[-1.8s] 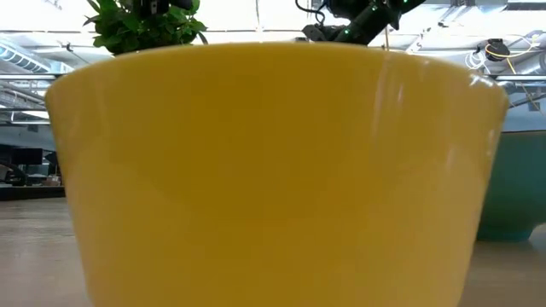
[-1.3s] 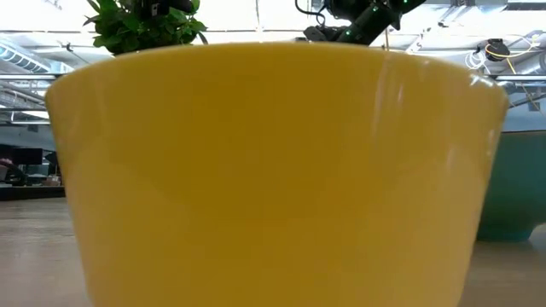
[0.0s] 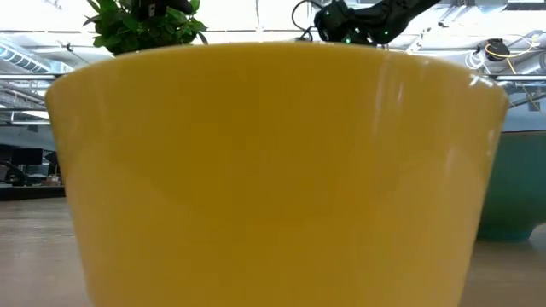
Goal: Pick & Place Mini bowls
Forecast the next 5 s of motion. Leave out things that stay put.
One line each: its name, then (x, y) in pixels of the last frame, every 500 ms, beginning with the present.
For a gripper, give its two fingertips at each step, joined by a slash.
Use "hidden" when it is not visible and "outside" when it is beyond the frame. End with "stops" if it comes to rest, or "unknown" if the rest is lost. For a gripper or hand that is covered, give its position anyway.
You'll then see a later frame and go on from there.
yellow mini bowl: (276, 192) (276, 192) (276, 192) (276, 192) (276, 192) (276, 192) (298, 177) (319, 161) (314, 156) (327, 113) (359, 26)
left gripper: outside outside outside outside (175, 81)/(224, 68) (171, 146)/(236, 130) (166, 164)/(224, 149) (162, 164)/(207, 151) (162, 152)/(195, 139) (167, 121)/(191, 107) (220, 66)/(235, 47)
right gripper: (327, 111)/(339, 114) (326, 87)/(343, 91) (363, 61)/(384, 67) (454, 29)/(483, 15) (498, 31)/(536, 9) outside outside outside outside outside outside

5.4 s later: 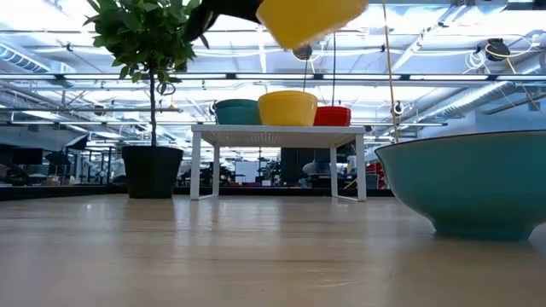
yellow mini bowl: (311, 12) (293, 48) (288, 81) (287, 97) (285, 100) stops
teal mini bowl: (485, 182) (485, 182) (485, 182) (485, 182) (485, 182) (485, 182) (485, 182) (483, 182) (457, 174) (367, 158) (303, 162)
left gripper: (264, 24)/(270, 12) (261, 52)/(267, 46) (262, 79)/(267, 76) (261, 93)/(265, 89) (262, 86)/(271, 80) (282, 35)/(284, 29) outside outside outside outside outside
right gripper: outside (397, 32)/(402, 35) (391, 38)/(396, 41) (386, 41)/(391, 45) (386, 41)/(391, 44) (430, 58)/(453, 53) (510, 83)/(526, 74) (535, 134)/(544, 134) (521, 165)/(533, 170) (416, 155)/(423, 160) (334, 151)/(340, 156)

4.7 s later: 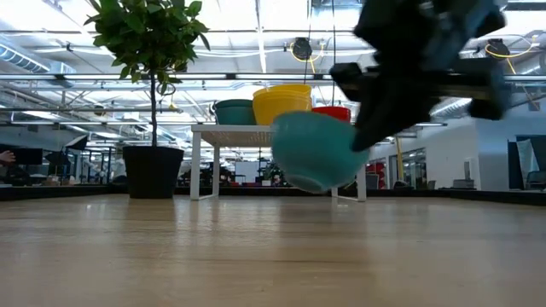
teal mini bowl: (318, 151) (293, 169) (273, 183) (273, 183) (273, 183) (273, 183) (262, 180) (282, 115) (284, 59) (264, 58) (245, 84)
left gripper: outside outside outside (224, 68)/(228, 61) (238, 101)/(247, 96) (242, 175)/(255, 170) (248, 184)/(253, 178) (271, 118)/(275, 112) (285, 61)/(289, 56) (271, 57)/(275, 53) (253, 82)/(256, 78)
right gripper: (351, 147)/(356, 152) (323, 153)/(330, 159) (309, 143)/(317, 150) (351, 67)/(359, 70) (402, 18)/(411, 20) outside outside (438, 23)/(444, 13) (438, 23)/(443, 36) stops

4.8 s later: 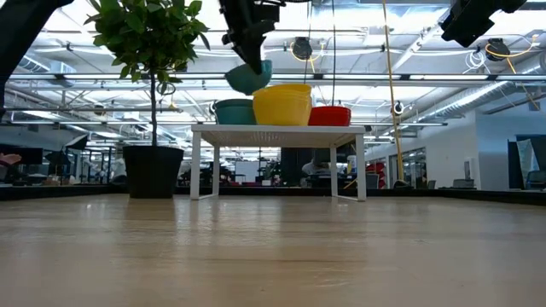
teal mini bowl: (249, 78) (238, 93) (236, 98) stops
left gripper: (258, 75)/(261, 71) (245, 92)/(249, 89) (245, 96)/(249, 93) (247, 97)/(252, 94) (251, 92)/(255, 90) (257, 59)/(266, 58) outside outside outside outside outside
right gripper: (438, 23)/(443, 36) (438, 23)/(443, 36) (438, 23)/(443, 36) (438, 23)/(443, 36) (438, 23)/(443, 36) (438, 23)/(441, 35) (439, 10)/(433, 25) (434, 17)/(423, 33) (426, 41)/(416, 59) (427, 68)/(417, 83) (426, 83)/(417, 97)

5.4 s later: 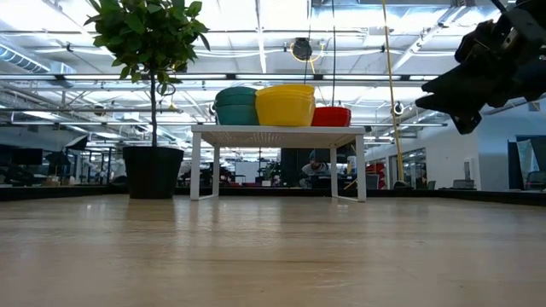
left gripper: outside outside (165, 38)/(160, 6) (143, 44)/(136, 15) (150, 77)/(141, 53) (131, 112)/(136, 92) stops
right gripper: (421, 88)/(415, 103) (421, 88)/(415, 103) (421, 88)/(415, 103) (421, 88)/(415, 103) (421, 88)/(415, 103) (421, 88)/(415, 103) (422, 83)/(415, 98) (422, 77)/(415, 92) stops

